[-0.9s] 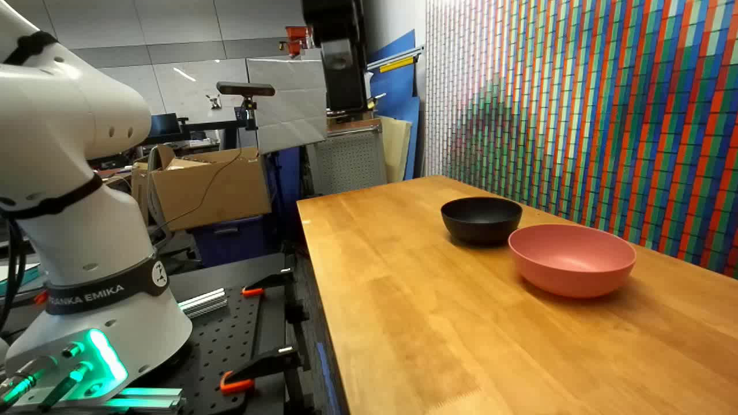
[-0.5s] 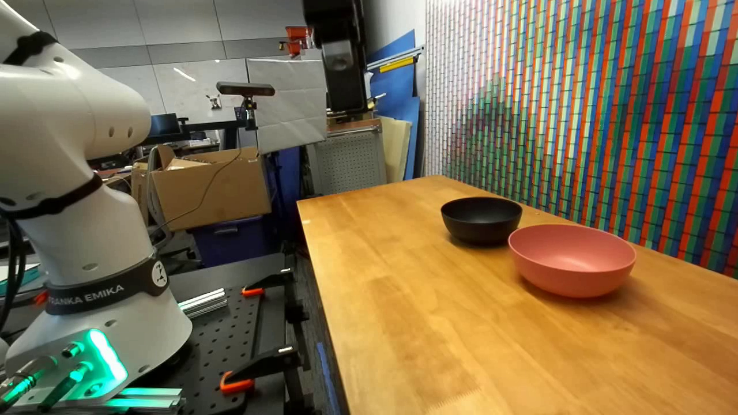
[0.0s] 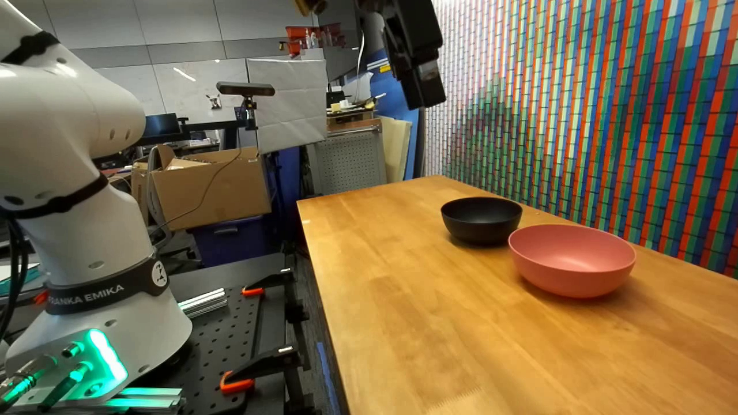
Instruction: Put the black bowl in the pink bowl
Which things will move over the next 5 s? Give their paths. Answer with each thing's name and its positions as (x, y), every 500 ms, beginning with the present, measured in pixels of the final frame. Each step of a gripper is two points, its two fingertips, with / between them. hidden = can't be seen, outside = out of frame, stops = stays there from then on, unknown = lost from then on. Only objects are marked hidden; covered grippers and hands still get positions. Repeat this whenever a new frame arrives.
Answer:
black bowl: (481, 220) (481, 220) (481, 220) (484, 222) (491, 224) (492, 225) (492, 225) (488, 224) (499, 217) (504, 211) (537, 214)
gripper: (437, 105)/(420, 110) (462, 161)/(442, 156) (494, 200)/(472, 192) (510, 230)/(489, 218) (523, 227)/(502, 216) (538, 198)/(514, 190) (542, 211)/(518, 202) (529, 236)/(510, 227) (527, 233)/(521, 231) (527, 214)/(525, 213) (551, 191)/(549, 190)

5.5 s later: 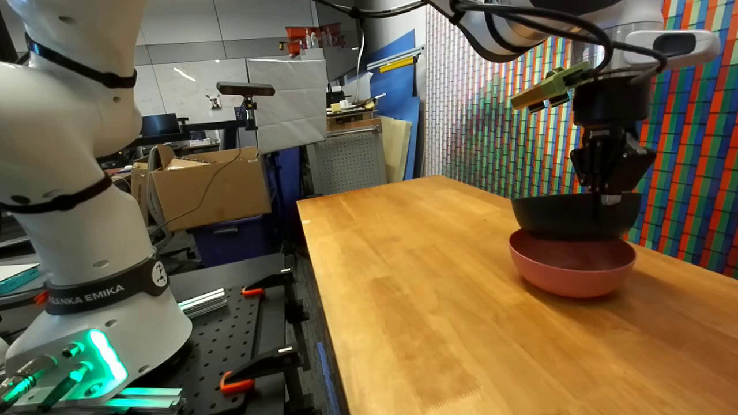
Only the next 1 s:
black bowl: (575, 217) (561, 254) (558, 256)
gripper: (605, 221)/(603, 221) (579, 270)/(577, 269) (570, 279)/(556, 261)

